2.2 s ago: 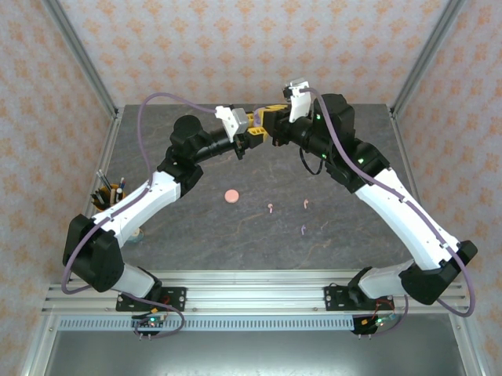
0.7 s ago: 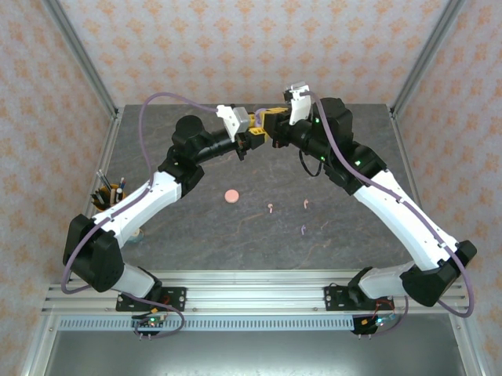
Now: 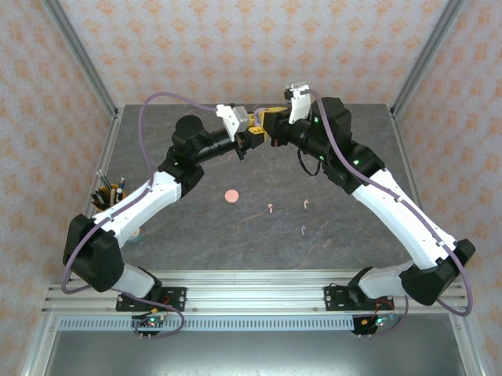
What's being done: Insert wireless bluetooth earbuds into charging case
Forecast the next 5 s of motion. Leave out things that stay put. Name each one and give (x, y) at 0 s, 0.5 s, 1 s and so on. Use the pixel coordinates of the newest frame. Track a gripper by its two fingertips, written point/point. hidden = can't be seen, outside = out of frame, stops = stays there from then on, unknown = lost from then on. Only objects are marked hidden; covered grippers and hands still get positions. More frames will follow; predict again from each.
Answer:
purple charging case: (261, 117) (262, 117) (263, 117) (265, 122) (263, 134) (258, 144) (256, 144) stops
purple earbud: (258, 120) (258, 121) hidden (263, 128) (260, 137) (255, 146) (252, 147) stops
left gripper: (267, 129)/(264, 115) (268, 128)/(265, 115) (270, 128)/(266, 114) (273, 132)/(268, 119) (271, 143)/(266, 131) (267, 152)/(262, 141) (264, 152)/(259, 141) stops
right gripper: (259, 115)/(260, 112) (256, 118)/(258, 115) (251, 117)/(256, 114) (258, 109)/(261, 107) (280, 144)/(282, 140) (299, 196)/(303, 191) (298, 220)/(307, 219) (297, 225)/(307, 227) (299, 228)/(306, 230) (301, 229)/(305, 230) (300, 225)/(304, 227)

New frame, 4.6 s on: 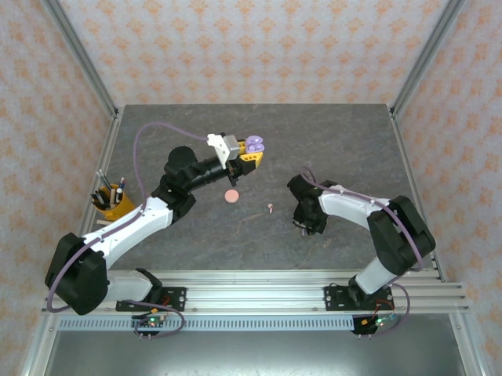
purple charging case: (254, 145) (254, 145) (255, 143) (256, 136) (265, 125) (271, 117) (276, 112) (278, 109) stops
purple earbud: (251, 147) (251, 147) (252, 146) (253, 139) (262, 128) (268, 120) (273, 115) (275, 112) stops
purple earbud: (304, 230) (301, 226) hidden hidden (293, 110) (284, 105) stops
left gripper: (263, 153)/(257, 142) (263, 153)/(257, 142) (263, 151)/(258, 140) (264, 145)/(260, 133) (274, 133)/(268, 121) (280, 125)/(275, 112) (284, 121)/(279, 107) (287, 118)/(281, 105) stops
right gripper: (301, 229)/(305, 230) (300, 224)/(304, 226) (299, 182)/(301, 180) (301, 129)/(303, 126) (293, 106)/(295, 103) (284, 101)/(285, 98) (283, 100)/(285, 97) (283, 101)/(285, 98) (284, 103)/(285, 100) stops

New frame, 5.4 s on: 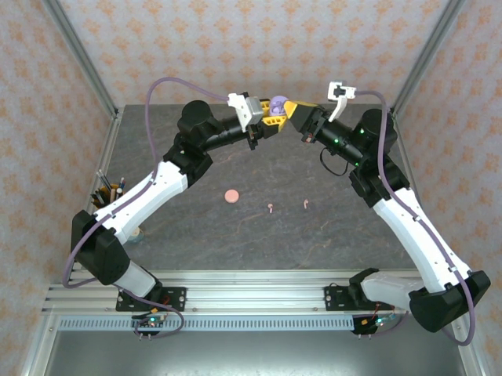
purple charging case: (278, 107) (279, 107) (281, 107) (278, 123) (278, 134) (278, 146) (287, 145) (298, 142) hidden (288, 168) (288, 168)
purple earbud: (275, 110) (276, 110) (277, 110) (275, 125) (275, 136) (275, 147) hidden hidden hidden hidden hidden
purple earbud: (284, 109) (283, 110) hidden (284, 125) (283, 137) (283, 148) hidden hidden hidden hidden hidden
left gripper: (287, 116)/(282, 103) (288, 117)/(282, 103) (289, 117)/(284, 103) (285, 132)/(282, 120) (285, 143)/(281, 131) (284, 154)/(281, 143) (292, 153)/(291, 142) (303, 149)/(304, 138) (290, 173)/(293, 163) (284, 172)/(289, 157) (276, 147)/(278, 134)
right gripper: (284, 106)/(285, 103) (282, 109)/(285, 105) (279, 110)/(282, 106) (296, 92)/(299, 88) (288, 112)/(291, 107) (280, 132)/(282, 126) (292, 145)/(295, 139) (310, 156)/(313, 151) (307, 161)/(310, 156) (304, 157)/(307, 153) (302, 154)/(306, 149)

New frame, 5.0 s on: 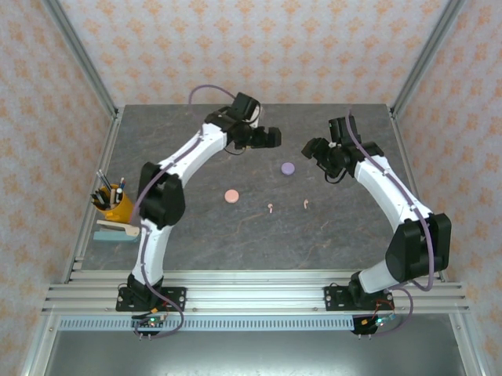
pink charging case: (231, 196) (231, 196) (231, 196) (231, 196) (231, 196) (231, 196) (236, 192) (243, 187) (249, 183) stops
left gripper: (275, 146)/(277, 132) (232, 159)/(230, 144) (197, 167)/(190, 153) (184, 171)/(176, 158) (184, 173)/(176, 161) (185, 175)/(178, 162) (198, 179)/(190, 166) (216, 183)/(209, 172) (234, 188)/(228, 177) (248, 192)/(241, 181) (248, 191)/(241, 179)
right gripper: (302, 154)/(306, 149) (264, 161)/(271, 158) (231, 177)/(245, 177) (220, 190)/(240, 191) (221, 196)/(240, 196) (223, 197)/(238, 197) (229, 192)/(243, 194) (237, 185)/(250, 189) (243, 179)/(256, 185) (243, 176)/(256, 187) (241, 174)/(254, 186)

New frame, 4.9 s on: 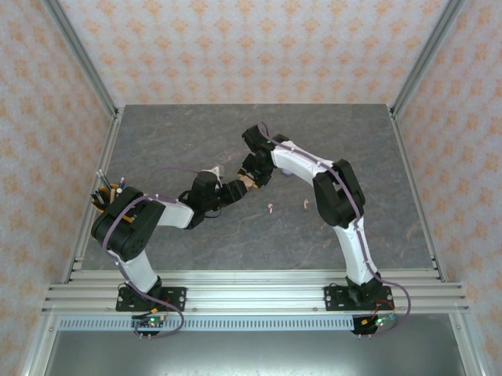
pink charging case: (247, 181) (246, 180) (246, 179) (246, 178) (245, 177) (245, 176) (246, 173) (249, 163) (252, 157) stops
left gripper: (248, 192)/(241, 179) (248, 189)/(241, 177) (249, 186)/(242, 175) (250, 183)/(244, 173) (250, 181)/(244, 173) (249, 180)/(244, 172) (249, 177)/(245, 170) (253, 167)/(250, 162) (256, 162)/(254, 158) stops
right gripper: (242, 175)/(254, 186) (240, 174)/(253, 186) (240, 173)/(253, 185) (240, 172)/(253, 185) (239, 170)/(253, 184) (239, 169)/(253, 184) (242, 166)/(256, 181) (257, 157)/(271, 169) (264, 152)/(277, 163) (260, 153)/(272, 164) (264, 154)/(273, 162)

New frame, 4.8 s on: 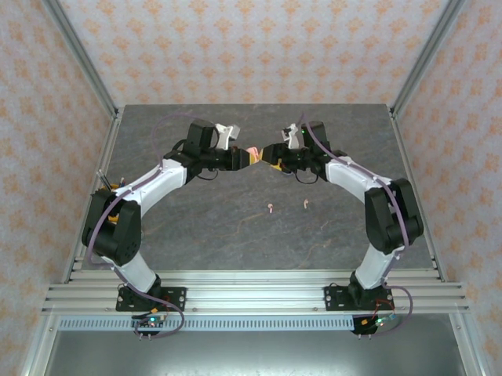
pink charging case: (253, 154) (253, 151) (257, 147) (258, 148) (260, 145) (261, 141) (260, 146) (256, 161) (250, 171) stops
left gripper: (256, 159)/(255, 155) (257, 156)/(255, 152) (260, 152)/(258, 148) (261, 153)/(259, 149) (263, 153)/(260, 149) (265, 152)/(261, 148) (263, 155)/(259, 152) (254, 161)/(252, 163) (252, 165)/(249, 168) (256, 171)/(249, 176) (256, 172)/(249, 175)
right gripper: (260, 154)/(271, 164) (269, 152)/(274, 158) (267, 148)/(271, 154) (266, 148)/(270, 154) (267, 145)/(269, 151) (267, 143)/(268, 147) (265, 146)/(266, 150) (260, 158)/(261, 162) (253, 165)/(256, 169) stops

